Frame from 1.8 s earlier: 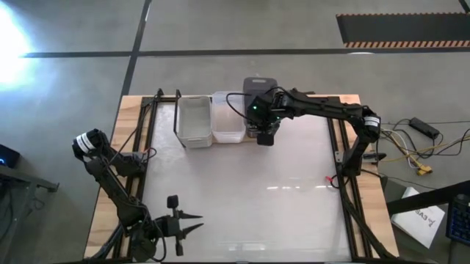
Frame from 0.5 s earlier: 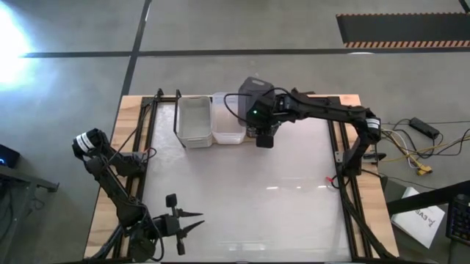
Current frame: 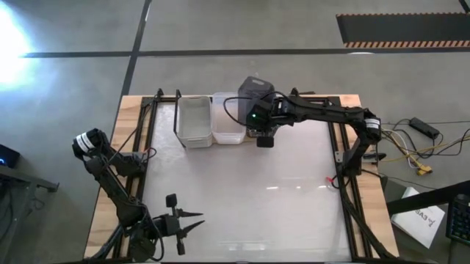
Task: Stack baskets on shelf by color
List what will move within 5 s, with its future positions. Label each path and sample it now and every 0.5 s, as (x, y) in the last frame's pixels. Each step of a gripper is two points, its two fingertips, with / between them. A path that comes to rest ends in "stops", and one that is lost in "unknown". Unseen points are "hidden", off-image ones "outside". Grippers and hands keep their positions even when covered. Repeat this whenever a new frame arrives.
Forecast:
dark translucent basket: (254, 100) (248, 128) (267, 176) stops
robot's left gripper: (203, 215)/(204, 220) (202, 213)/(204, 219) (196, 195)/(198, 200) (198, 198)/(200, 203) stops
robot's right gripper: (257, 125)/(257, 125) (258, 154)/(258, 154) (276, 198)/(276, 198) (274, 205)/(272, 200) (300, 122)/(300, 122) (291, 108)/(291, 108) (277, 115)/(277, 115) (274, 115)/(274, 115) (284, 113)/(284, 113) (270, 122)/(270, 122) (280, 122)/(280, 122)

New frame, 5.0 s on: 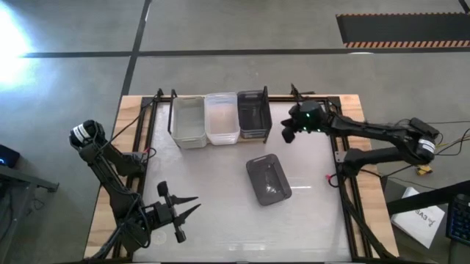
dark translucent basket: (268, 180) (268, 180) (265, 182) (263, 184) (253, 157) (248, 115) (248, 102) (249, 104) (253, 106) stops
robot's left gripper: (198, 198)/(200, 203) (198, 198)/(200, 203) (199, 197)/(201, 202) (199, 197)/(201, 202) (200, 197)/(202, 203) (202, 191)/(205, 196) (222, 134)/(224, 138) (227, 110)/(230, 113) (234, 115)/(237, 117) (234, 115)/(236, 117) (233, 111)/(235, 114)
robot's right gripper: (280, 122)/(280, 122) (285, 177)/(285, 177) (280, 206)/(278, 199) (276, 207)/(275, 207) (264, 197)/(264, 197) (246, 129)/(246, 129) (251, 127)/(251, 127) (251, 127)/(251, 127) (252, 128)/(252, 124) (256, 129)/(256, 120) (258, 131)/(258, 131)

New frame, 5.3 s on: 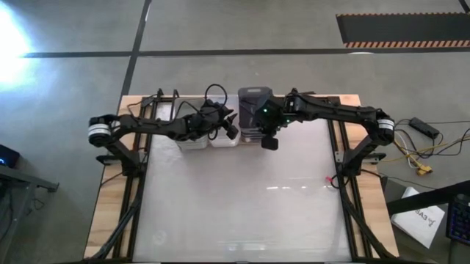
robot's left gripper: (233, 111)/(235, 114) (228, 107)/(231, 110) (218, 112)/(221, 115) (219, 117)/(221, 120) (219, 119)/(222, 123) (220, 122)/(222, 125) (222, 130)/(224, 134) (216, 135)/(218, 139) (211, 148)/(213, 152) stops
robot's right gripper: (258, 131)/(258, 131) (259, 134)/(260, 128) (258, 128)/(258, 128) (257, 115)/(257, 115) (265, 125)/(265, 125) (253, 104)/(253, 104) (257, 90)/(257, 90) (262, 108)/(262, 107) (291, 124)/(291, 124) (271, 129)/(271, 129) (275, 133)/(275, 133)

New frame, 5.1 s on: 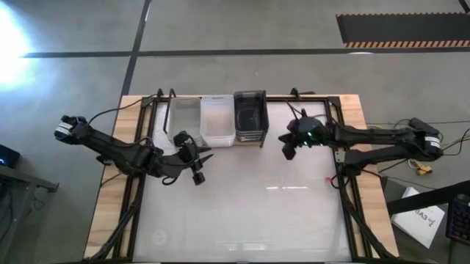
robot's left gripper: (211, 149)/(213, 153) (206, 149)/(207, 152) (197, 149)/(197, 149) (204, 155)/(204, 155) (189, 150)/(189, 150) (183, 151)/(183, 151) (185, 158)/(185, 158) (188, 150)/(188, 150) stops
robot's right gripper: (277, 137)/(277, 137) (286, 170)/(286, 170) (286, 168)/(286, 168) (288, 171)/(288, 171) (294, 166)/(294, 166) (297, 165)/(297, 165) (297, 166)/(296, 166) (295, 159)/(295, 159) (295, 158)/(295, 158) stops

